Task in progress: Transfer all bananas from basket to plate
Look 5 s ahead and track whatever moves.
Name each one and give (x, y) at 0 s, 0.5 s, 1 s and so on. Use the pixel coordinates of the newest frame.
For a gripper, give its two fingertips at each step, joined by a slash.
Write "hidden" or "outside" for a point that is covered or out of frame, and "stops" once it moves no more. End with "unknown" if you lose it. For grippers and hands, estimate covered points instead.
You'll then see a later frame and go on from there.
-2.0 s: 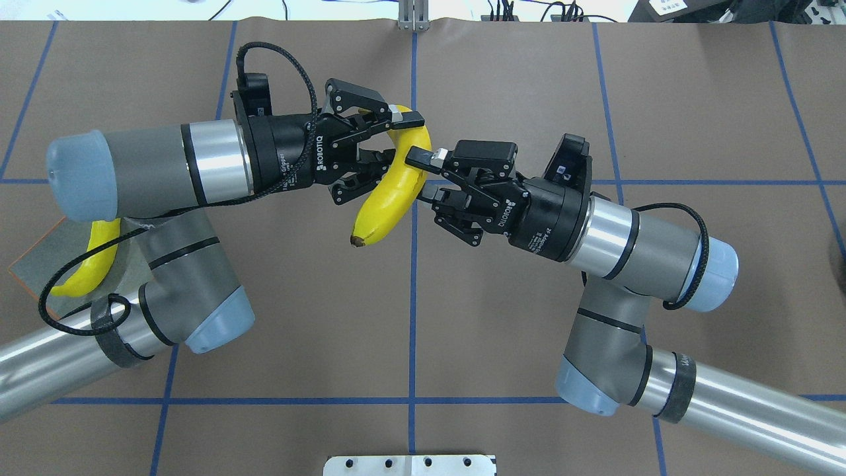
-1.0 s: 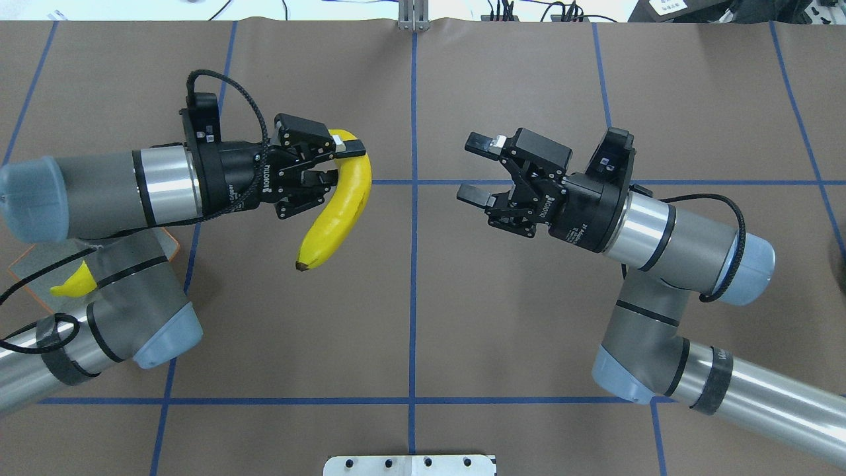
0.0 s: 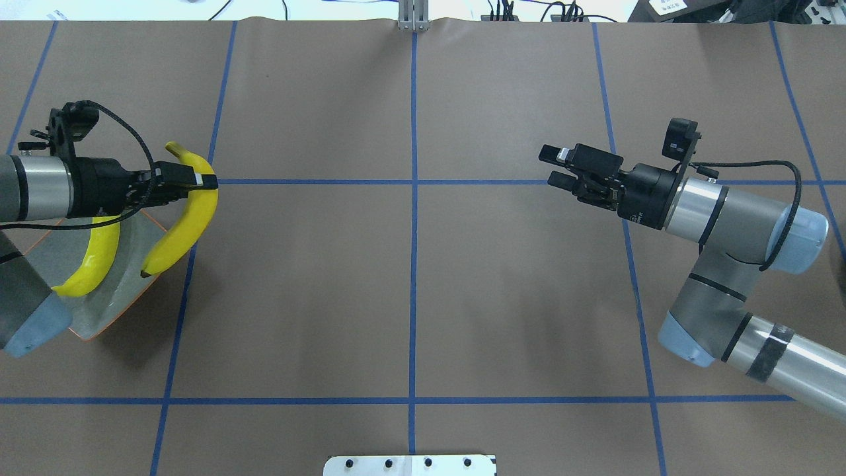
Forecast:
deep yellow banana: (188, 216) (101, 199) (29, 193) (33, 215) (36, 236) (39, 258) (45, 264) (74, 263) (88, 261) stops
robot's left gripper: (177, 185)/(191, 181) (95, 172)/(112, 173) (38, 172)/(58, 176) (39, 190)/(60, 194) (55, 211)/(76, 212) (56, 235)/(77, 235) (63, 243)/(84, 243) (59, 242)/(90, 243) (56, 241)/(102, 242) (43, 226)/(86, 223) (4, 201)/(49, 202)
robot's right gripper: (555, 150)/(566, 171) (607, 127)/(628, 140) (690, 113)/(717, 117) (732, 127)/(759, 128) (737, 131)/(764, 133) (737, 132)/(765, 134) (739, 134)/(767, 136) (740, 135)/(768, 137) (740, 135)/(768, 138) (769, 137)/(797, 140) outside

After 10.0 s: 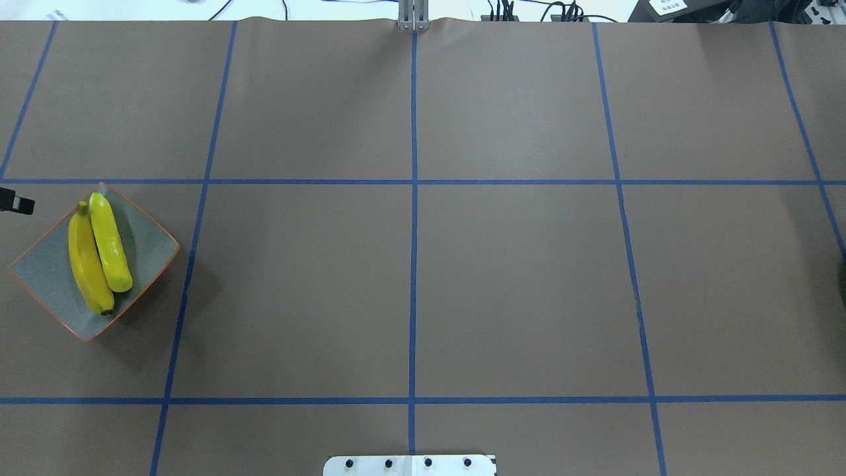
curved yellow banana: hidden hidden hidden (843, 108) (824, 116) (752, 130) (634, 146) (553, 176) (529, 189) (493, 200) (465, 205)
robot's left gripper: outside/(31, 209) outside/(31, 209) outside/(33, 208) (15, 186)/(59, 182) (98, 161)/(139, 144) (163, 157)/(202, 133) (227, 165)/(267, 138) (291, 188)/(334, 161) (348, 228)/(391, 210) (392, 249)/(438, 235) (405, 248)/(452, 231)
robot's right gripper: outside outside outside outside (823, 109)/(837, 109) (729, 105)/(746, 107) (612, 126)/(631, 132) (535, 157)/(555, 163) (495, 176)/(516, 181) (466, 180)/(487, 186) (451, 182)/(473, 188)

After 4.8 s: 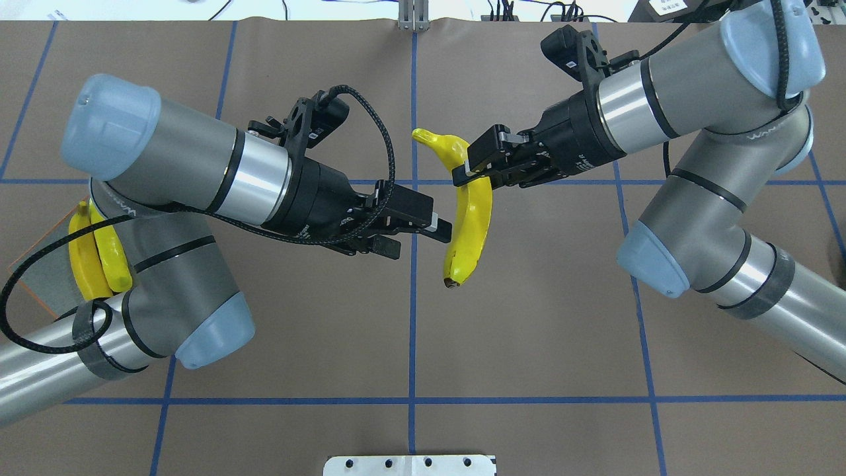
curved yellow banana: (468, 202) (460, 210) (449, 223) (448, 225) (451, 227) (453, 230) (457, 233) (455, 233) (454, 234) (427, 234) (362, 232)
robot's left gripper: (400, 250)/(447, 235) (417, 249)/(464, 231) (425, 251)/(473, 233) (429, 252)/(474, 235) (435, 252)/(476, 237) (443, 256)/(481, 243) (450, 260)/(483, 249) (452, 264)/(484, 253) (461, 267)/(482, 260) (457, 266)/(478, 259) (359, 261)/(376, 253)
robot's right gripper: (455, 181)/(476, 187) (447, 187)/(467, 192) (436, 201)/(456, 205) (435, 203)/(456, 207) (437, 205)/(457, 209) (442, 207)/(462, 211) (444, 208)/(464, 213) (443, 208)/(463, 213) (442, 207)/(464, 213) (447, 201)/(486, 212) (524, 185)/(555, 198)

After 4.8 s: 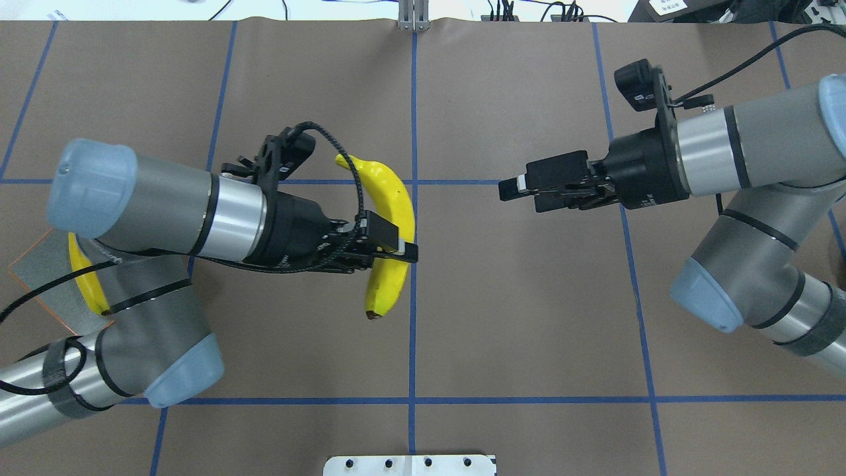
greenish-yellow banana: (110, 243) (110, 243) (110, 243) (110, 243) (110, 243) (110, 243) (109, 244) (106, 246) (94, 257) stops
curved yellow banana: (387, 233) (308, 229) (229, 225) (151, 221) (134, 223) (127, 226) (123, 227) (121, 230) (116, 242) stops
robot's left gripper: (405, 263)/(424, 255) (266, 260)/(283, 250) (170, 248)/(189, 234) (153, 250)/(172, 237) (141, 254)/(161, 241) (135, 255)/(155, 243) (132, 255)/(152, 243) (126, 252)/(148, 241) (102, 242)/(149, 218) (94, 227)/(143, 204) (82, 215)/(134, 202)
robot's right gripper: (497, 194)/(530, 205) (563, 175)/(593, 190) (589, 175)/(620, 191) (634, 167)/(664, 185) (683, 163)/(716, 175) (690, 162)/(722, 174) (689, 161)/(722, 173) (690, 161)/(722, 173) (694, 159)/(727, 171) (737, 155)/(770, 164) (841, 175)/outside

